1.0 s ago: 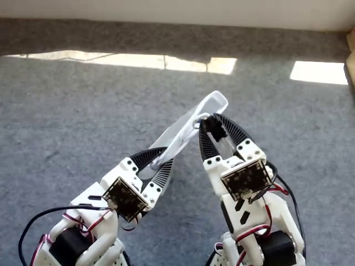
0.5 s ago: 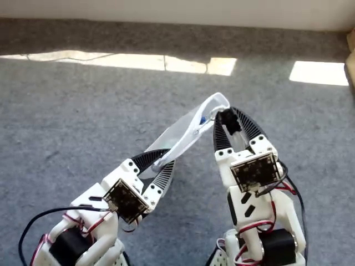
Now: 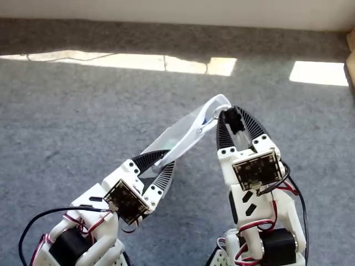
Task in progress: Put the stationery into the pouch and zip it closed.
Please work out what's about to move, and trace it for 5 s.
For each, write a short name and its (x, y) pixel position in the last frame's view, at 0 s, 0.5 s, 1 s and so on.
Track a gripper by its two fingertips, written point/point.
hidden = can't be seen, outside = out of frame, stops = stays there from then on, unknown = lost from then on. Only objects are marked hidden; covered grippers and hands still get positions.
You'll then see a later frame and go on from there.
translucent mesh zipper pouch: (182, 137) (181, 137) (180, 137) (179, 138) (177, 138) (168, 133) (155, 124) (141, 115) (142, 129) (147, 149) (151, 168)
left gripper: (172, 150)/(176, 155) (172, 150)/(176, 155) (170, 149)/(174, 155) (168, 149)/(173, 154) (165, 149)/(169, 154) (157, 144)/(162, 149) (147, 135)/(152, 139) (137, 125)/(142, 129) (126, 132)/(131, 135) (116, 143)/(119, 145) (105, 154)/(108, 156)
right gripper: (222, 111)/(235, 106) (230, 107)/(243, 103) (236, 103)/(250, 100) (242, 102)/(256, 99) (243, 101)/(257, 98) (239, 109)/(257, 104) (234, 123)/(260, 115) (230, 138)/(263, 126) (229, 150)/(263, 137) (229, 161)/(263, 149) (230, 172)/(262, 161)

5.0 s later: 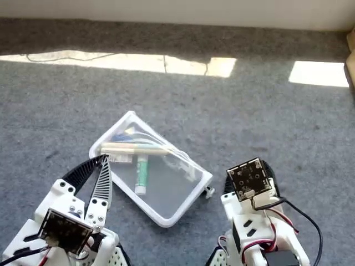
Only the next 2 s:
left gripper: (105, 154)/(108, 156) (119, 147)/(122, 149) (108, 162)/(112, 163) (108, 174)/(111, 175) (108, 183)/(111, 184)
right gripper: (230, 172)/(262, 161) (221, 172)/(234, 169) (222, 178)/(230, 177) (223, 184)/(230, 184) (223, 185)/(230, 185)

